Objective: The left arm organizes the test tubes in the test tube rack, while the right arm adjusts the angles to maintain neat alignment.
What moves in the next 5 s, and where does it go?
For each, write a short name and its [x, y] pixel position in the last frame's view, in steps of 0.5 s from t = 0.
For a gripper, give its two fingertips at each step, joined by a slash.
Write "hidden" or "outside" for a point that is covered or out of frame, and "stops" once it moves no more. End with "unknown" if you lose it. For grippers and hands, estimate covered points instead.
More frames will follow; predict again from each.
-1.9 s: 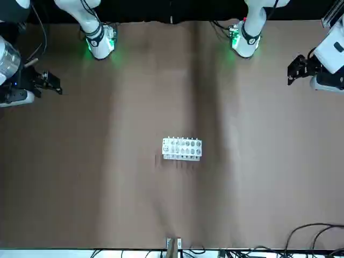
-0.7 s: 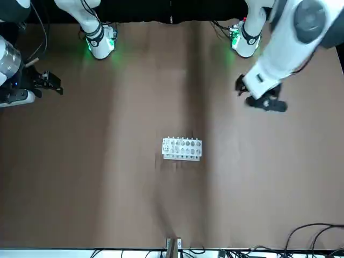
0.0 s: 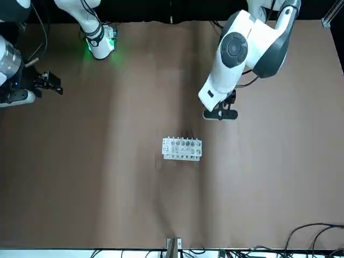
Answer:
right gripper: [205, 106]/[205, 103] [188, 118]/[187, 114] [176, 130]/[176, 126] [174, 137]/[174, 134] [173, 140]/[173, 136] [173, 142]/[173, 138] [173, 143]/[173, 139] [173, 143]/[173, 140] stops

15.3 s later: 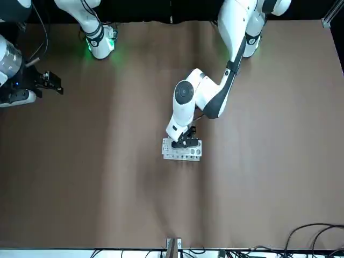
right gripper: [174, 144]/[174, 142] [174, 144]/[174, 142] [174, 144]/[174, 141] [174, 142]/[174, 139] [175, 138]/[175, 136] [175, 135]/[175, 133] [176, 133]/[176, 130] [177, 133]/[177, 131] [177, 136]/[177, 134] stops

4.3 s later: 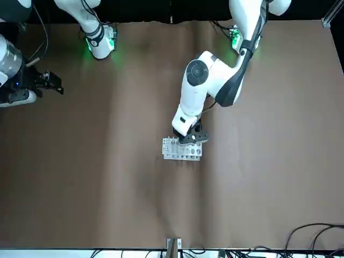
left gripper: [62, 95]/[63, 91] [62, 95]/[63, 91] [62, 95]/[63, 91] [62, 95]/[63, 91] [62, 95]/[63, 91] [62, 95]/[63, 91] [66, 94]/[67, 91] [77, 93]/[78, 90] [105, 97]/[107, 93] [134, 102]/[136, 97] [167, 117]/[170, 112]
right gripper: [177, 138]/[177, 135] [176, 138]/[176, 136] [176, 139]/[176, 137] [176, 140]/[175, 138] [175, 142]/[175, 138] [174, 143]/[174, 138] [188, 136]/[187, 130] [217, 119]/[216, 113] [258, 92]/[259, 87] [288, 83]/[289, 78] [296, 80]/[297, 75]

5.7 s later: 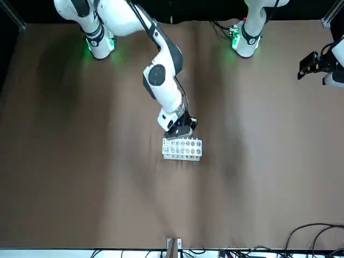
left gripper: [191, 135]/[194, 130] [192, 145]/[194, 138] [191, 149]/[194, 142] [189, 151]/[192, 143] [187, 152]/[190, 144] [186, 153]/[189, 145] [185, 153]/[187, 145] [184, 152]/[187, 145] [183, 150]/[187, 142] [178, 142]/[182, 135] [149, 134]/[153, 128]
right gripper: [298, 80]/[298, 75] [298, 83]/[298, 78] [298, 84]/[297, 79] [298, 84]/[297, 79] [298, 85]/[297, 80] [298, 87]/[298, 82] [299, 89]/[298, 84] stops

